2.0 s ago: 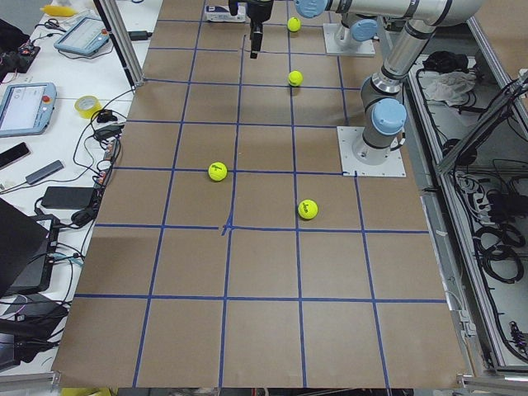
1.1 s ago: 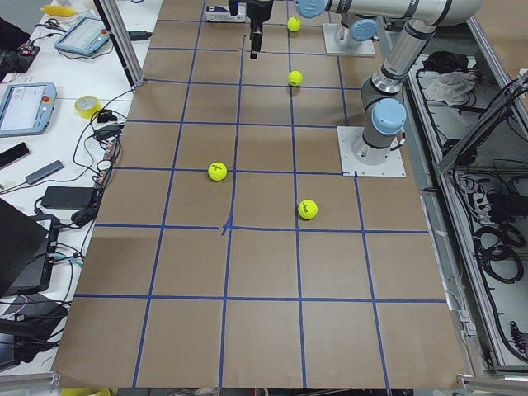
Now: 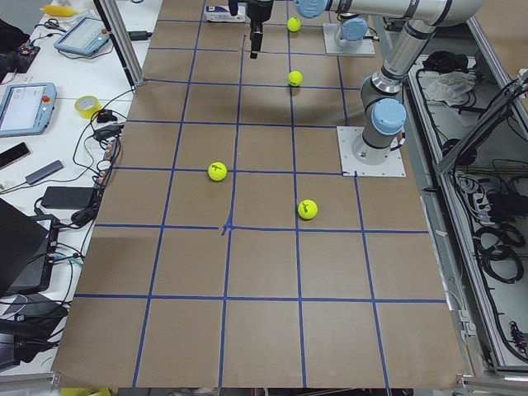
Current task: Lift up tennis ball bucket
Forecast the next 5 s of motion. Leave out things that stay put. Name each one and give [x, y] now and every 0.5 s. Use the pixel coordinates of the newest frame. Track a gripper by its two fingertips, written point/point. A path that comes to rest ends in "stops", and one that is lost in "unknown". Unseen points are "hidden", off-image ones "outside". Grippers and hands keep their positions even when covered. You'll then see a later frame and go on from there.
white tennis ball can: [225, 13] [225, 13] [225, 13] [225, 13] [225, 13] [225, 8] [222, 17] [220, 26] [224, 47] [229, 67] [234, 77]
robot's right gripper: outside [207, 2]/outside [206, 15]/[207, 6] [209, 21]/[209, 13] [212, 21]/[211, 13] [210, 16]/[210, 8] [210, 21]/[205, 14] [212, 42]/[202, 36] [225, 62]/[211, 59] [235, 80]/[220, 79] [243, 94]/[228, 95]

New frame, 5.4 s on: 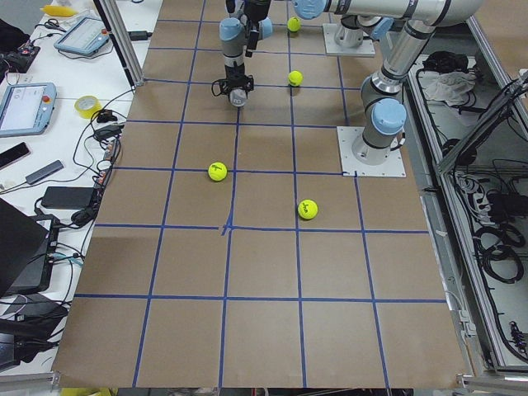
robot's left gripper: [248, 58]/[248, 41] [249, 57]/[249, 40] [251, 53]/[250, 36] [252, 52]/[251, 35] [251, 66]/[250, 49] [255, 91]/[254, 74] [255, 100]/[253, 83] [242, 106]/[242, 87] [241, 110]/[241, 90] [240, 108]/[239, 91] [238, 98]/[237, 94]
robot's right gripper: [247, 99]/[232, 101] [251, 98]/[231, 100] [235, 77]/[215, 77] [223, 42]/[205, 37] outside outside outside outside stops

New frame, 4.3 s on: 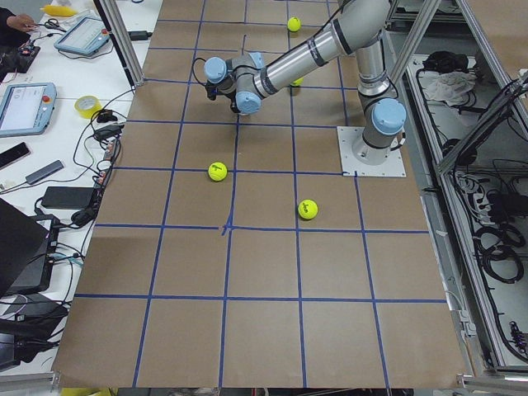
white tennis ball can: hidden hidden hidden hidden [221, 75] [217, 77] [213, 80] [210, 82] stops
robot's left gripper: [240, 109]/[240, 89] [239, 102]/[238, 94] [235, 92]/[235, 89] [226, 78]/[226, 75] [219, 62]/[219, 61] [213, 59]/[213, 58] [213, 60]/[213, 59] [211, 61]/[211, 61] [211, 64]/[211, 63] [211, 56]/[215, 47] [239, 36]/[243, 23]

